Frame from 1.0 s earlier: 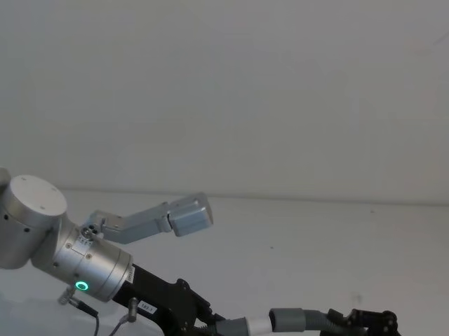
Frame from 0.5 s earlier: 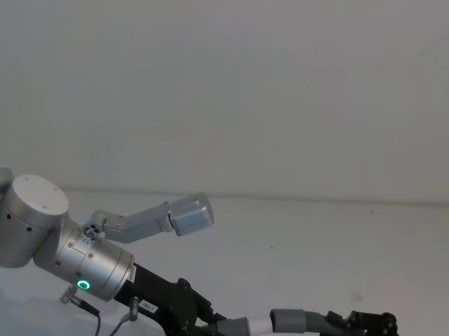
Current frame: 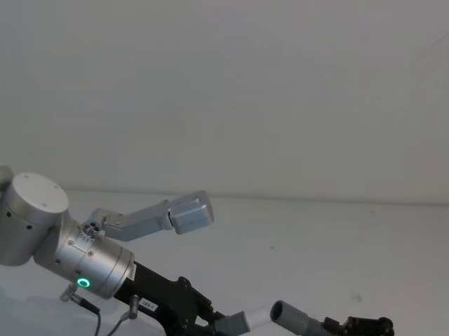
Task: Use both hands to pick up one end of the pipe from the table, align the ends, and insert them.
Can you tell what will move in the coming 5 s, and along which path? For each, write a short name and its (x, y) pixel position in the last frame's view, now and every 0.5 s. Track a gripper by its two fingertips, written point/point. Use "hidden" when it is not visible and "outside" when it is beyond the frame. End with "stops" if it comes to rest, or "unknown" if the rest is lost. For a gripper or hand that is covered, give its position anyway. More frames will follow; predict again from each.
gray hose with white connector: (237, 323) (236, 325) (234, 329) stops
robot's left gripper: (226, 326)/outside (224, 328)/outside (223, 332)/outside stops
robot's right gripper: outside/(321, 329) outside/(320, 329) (315, 335)/(320, 323) (314, 329)/(319, 318) (315, 329)/(319, 318) (319, 332)/(323, 320) (319, 335)/(323, 323) outside/(322, 325) (316, 334)/(321, 322) (316, 331)/(320, 320) (316, 335)/(320, 324)

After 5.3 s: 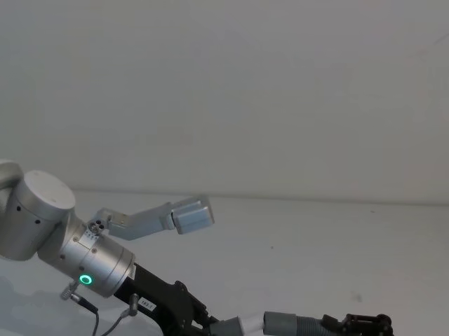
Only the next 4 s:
gray hose with white connector: (233, 328) (235, 329) (238, 331) (234, 329) (237, 327) (241, 325) (243, 327) stops
robot's left gripper: (220, 331)/outside (224, 334)/outside outside (222, 335)/outside (221, 324)/outside (230, 326)/outside (237, 331)/outside stops

